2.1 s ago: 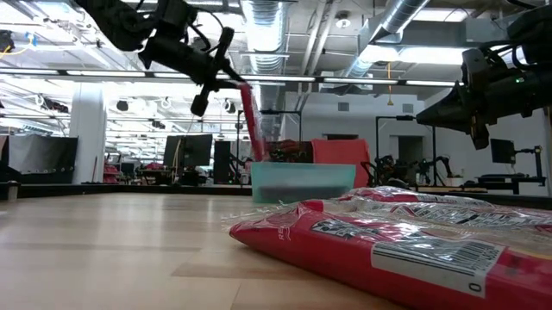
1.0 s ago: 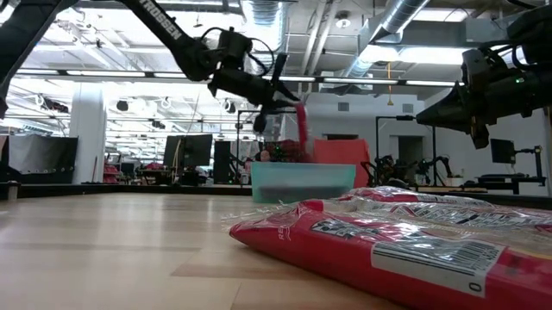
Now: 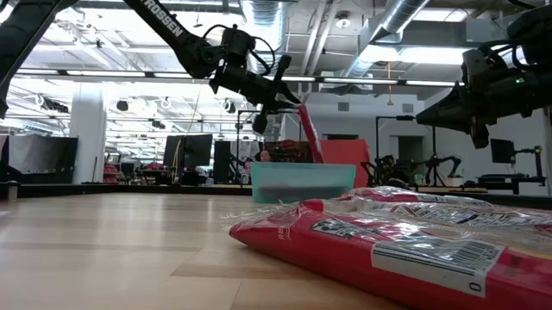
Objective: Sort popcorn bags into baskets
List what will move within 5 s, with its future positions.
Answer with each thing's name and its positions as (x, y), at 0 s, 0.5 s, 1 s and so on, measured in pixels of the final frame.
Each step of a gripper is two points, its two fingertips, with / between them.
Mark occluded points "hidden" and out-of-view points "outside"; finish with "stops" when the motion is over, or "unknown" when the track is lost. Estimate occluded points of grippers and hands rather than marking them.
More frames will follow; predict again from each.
red popcorn bag: (313, 139) (312, 138) (310, 137) (310, 139) (311, 138) (315, 140) (321, 145) (320, 148) (317, 154) hidden hidden
robot's left gripper: (304, 106)/(304, 106) (305, 105)/(305, 105) (307, 107)/(307, 107) (306, 106)/(306, 106) (307, 106)/(307, 106) (312, 111)/(312, 111) (316, 111)/(316, 111) (318, 112)/(318, 112) (313, 128)/(313, 128) (295, 138)/(295, 138) (267, 155)/(267, 154)

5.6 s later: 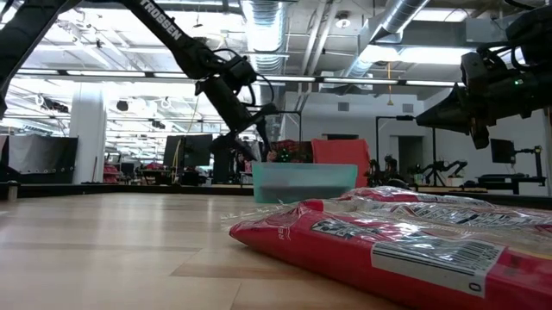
red popcorn bag: (411, 200) (411, 200) (411, 200) (411, 200) (411, 200) (378, 200) (315, 199) (296, 199) (292, 198) (274, 196) (271, 192)
robot's left gripper: (259, 159)/(271, 151) (254, 134)/(264, 122) (296, 112)/(308, 94) (292, 169)/(312, 148) (256, 134)/(270, 114) (219, 159)/(238, 133) (227, 203)/(250, 175) (232, 201)/(255, 177) (232, 204)/(254, 181) (238, 207)/(258, 185) (247, 197)/(248, 196)
robot's right gripper: (416, 121)/(418, 125) (416, 121)/(418, 125) (417, 144)/(419, 147) (428, 180)/(429, 181) (446, 190)/(446, 190) (435, 201)/(436, 202) (370, 205)/(371, 205) (373, 182)/(374, 182) (363, 209)/(364, 209) (336, 200)/(337, 200) (335, 195)/(336, 195)

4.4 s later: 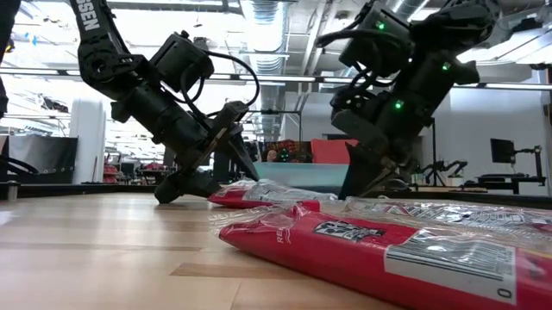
red popcorn bag: (274, 196) (273, 195) (271, 166) (293, 117) (302, 145) (306, 163) (303, 167) (304, 180) stops
red popcorn bag: (442, 220) (442, 220) (442, 220) (442, 220) (442, 220) (442, 220) (442, 220) (442, 220) (442, 220) (440, 219) (418, 216)
robot's left gripper: (237, 208)/(258, 184) (245, 200)/(250, 194) (253, 145)/(253, 145) (266, 89)/(266, 89) (272, 125)/(272, 125) (287, 145)/(287, 145) (276, 157)/(286, 140) (253, 162)/(269, 141) (243, 138)/(258, 112) (264, 165)/(278, 136) (271, 200)/(288, 170)
robot's right gripper: (337, 200)/(338, 201) (336, 200)/(337, 201) (360, 135)/(362, 136) (379, 107)/(380, 108) (387, 116)/(388, 117) (389, 118)/(391, 119) (389, 118)/(391, 119) (389, 117)/(391, 119) (440, 133)/(441, 135) outside (497, 227)/(497, 228)

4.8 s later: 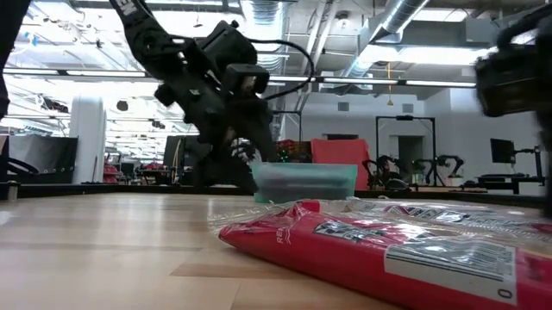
red popcorn bag: (437, 218) (390, 214) (341, 212) (320, 210) (300, 208) (284, 203) (284, 144) (277, 118) (278, 139) (290, 159) (292, 163)
robot's left gripper: (265, 185)/(280, 155) (278, 211)/(296, 179) (254, 231)/(275, 205) (218, 205)/(240, 182) (231, 232)/(255, 204) (240, 227)/(253, 211) (268, 145)/(269, 143) (258, 106)/(258, 106) (266, 137)/(267, 137) (274, 151)/(275, 150) (271, 156)/(281, 145)
robot's right gripper: (548, 226)/(549, 228) (462, 226)/(462, 227) (408, 214)/(408, 215) (401, 209)/(402, 210) (367, 202)/(369, 203) (330, 198)/(331, 199) (355, 101)/(356, 103) (379, 79)/(381, 82) (378, 85)/(379, 87) stops

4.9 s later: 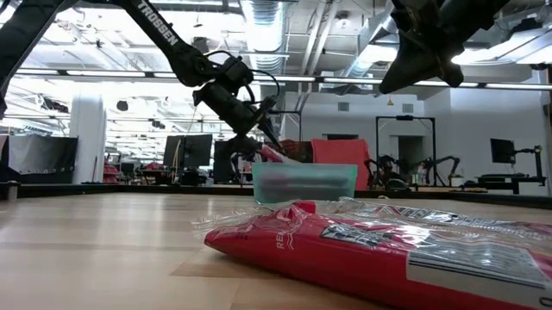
red popcorn bag: (410, 253) (410, 253) (410, 253) (410, 253) (410, 253) (410, 253) (409, 253) (393, 252) (320, 244) (246, 236) (223, 230)
robot's left gripper: (273, 155)/(280, 146) (263, 144)/(275, 130) (247, 98)/(255, 80) (218, 98)/(226, 68) (207, 182)/(223, 148) (212, 213)/(232, 178) (209, 216)/(227, 181) (208, 216)/(226, 180) (207, 216)/(226, 180) (191, 215)/(206, 174) (173, 219)/(190, 174)
robot's right gripper: (379, 88)/(381, 90) (380, 88)/(382, 90) (397, 87)/(397, 88) (498, 79)/(496, 83) outside outside (433, 93)/(432, 95) outside (362, 228)/(362, 228) (368, 108)/(367, 109) (328, 213)/(328, 213)

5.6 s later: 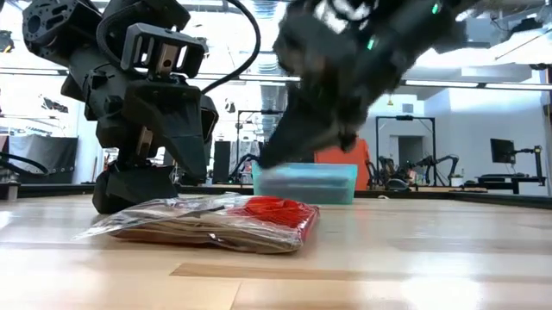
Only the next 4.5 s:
red popcorn bag: (211, 223) (214, 223) (201, 217) (201, 207) (211, 177) (240, 103) (267, 118) (292, 131) (294, 139) (304, 172)
robot's left gripper: (174, 222)/(193, 178) (182, 226)/(204, 188) (181, 230)/(203, 195) (200, 218)/(210, 205) (227, 129)/(227, 128) (238, 89)/(238, 89) (261, 110)/(261, 110) (285, 117)/(285, 117) (289, 124)/(289, 124) (295, 128)/(293, 126)
robot's right gripper: (260, 163)/(260, 164) (303, 186)/(304, 187) (268, 207)/(269, 207) (260, 150)/(261, 151) (366, 32)/(366, 34) (369, 51)/(370, 54) (364, 62)/(365, 63) (379, 76)/(379, 76) stops

